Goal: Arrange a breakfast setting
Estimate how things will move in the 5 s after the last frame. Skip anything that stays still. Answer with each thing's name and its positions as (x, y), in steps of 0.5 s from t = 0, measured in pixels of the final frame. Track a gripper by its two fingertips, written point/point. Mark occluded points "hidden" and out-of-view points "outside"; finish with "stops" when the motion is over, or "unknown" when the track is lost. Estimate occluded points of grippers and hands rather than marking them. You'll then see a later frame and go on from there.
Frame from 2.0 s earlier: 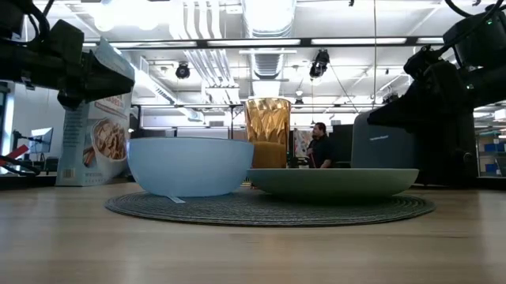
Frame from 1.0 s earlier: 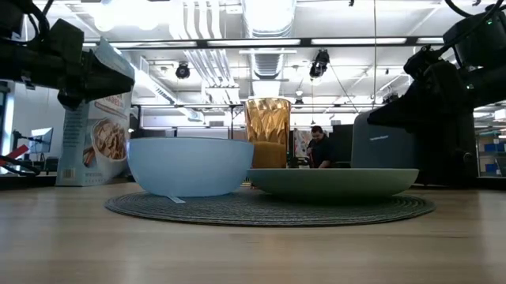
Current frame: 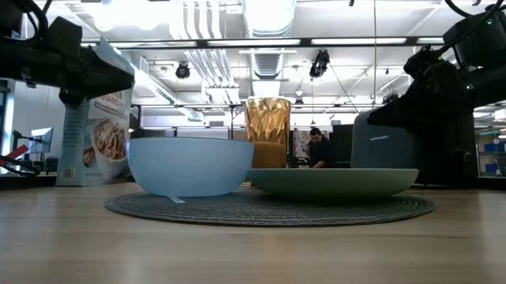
robot's left gripper: (130, 85)/(132, 80) (130, 87)/(132, 82) (127, 89)/(131, 85) (129, 78)/(132, 68) (127, 64)/(131, 50) (106, 84)/(115, 75) (65, 112)/(75, 111) (56, 119)/(80, 122) (60, 117)/(85, 120) (63, 111)/(86, 117) (57, 118)/(80, 126)

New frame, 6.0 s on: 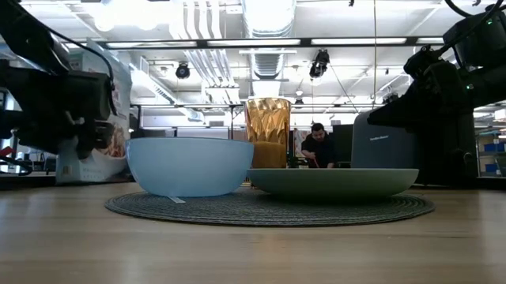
light blue cereal bag: (95, 116) (101, 116) (102, 116) (105, 116) (108, 115) (111, 115) (127, 106) (144, 94) (142, 79) (124, 67) (103, 55)
robot's left gripper: (60, 150)/(86, 153) (74, 155)/(98, 156) (79, 150)/(105, 152) (83, 150)/(110, 152) (89, 151)/(106, 154) (97, 152)/(114, 153) (111, 147)/(127, 146) (127, 124)/(141, 126) (112, 98)/(123, 102) (84, 77)/(91, 74) (50, 43)/(55, 31)

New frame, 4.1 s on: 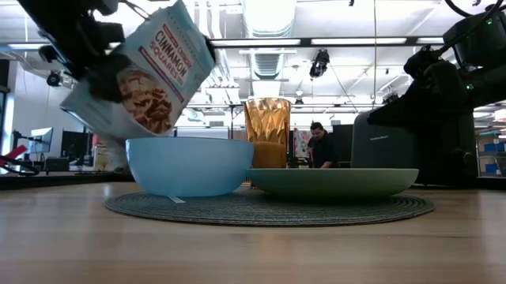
light blue cereal bag: (140, 76) (120, 64) (99, 53) (80, 38) (66, 13) (62, 4) (71, 11) (83, 20) (85, 22) (107, 28) (112, 28)
robot's left gripper: (106, 94)/(116, 98) (80, 69)/(86, 63) (46, 36)/(50, 22) outside outside outside outside outside outside outside outside

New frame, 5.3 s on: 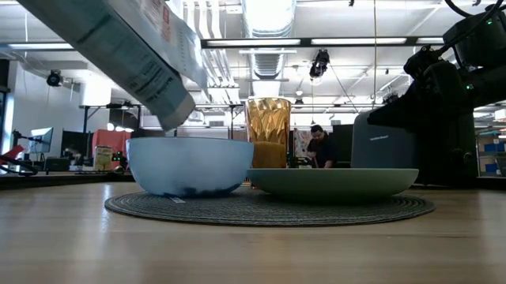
light blue cereal bag: (115, 28) (117, 26) (119, 25) (121, 24) (122, 24) (124, 25) (124, 27) (122, 30) (120, 33) (126, 32) (112, 35)

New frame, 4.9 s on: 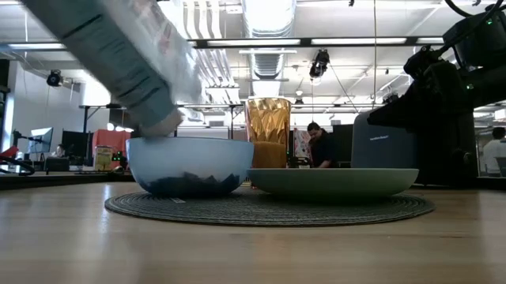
light blue cereal bag: (112, 35) (112, 35) (107, 30) (95, 43) (96, 53) (98, 56) (102, 37) (108, 43) (115, 57) (124, 79) (130, 97)
robot's left gripper: outside outside outside outside outside outside outside outside (72, 34)/(73, 30) (84, 77)/(87, 75) (90, 107)/(95, 107)

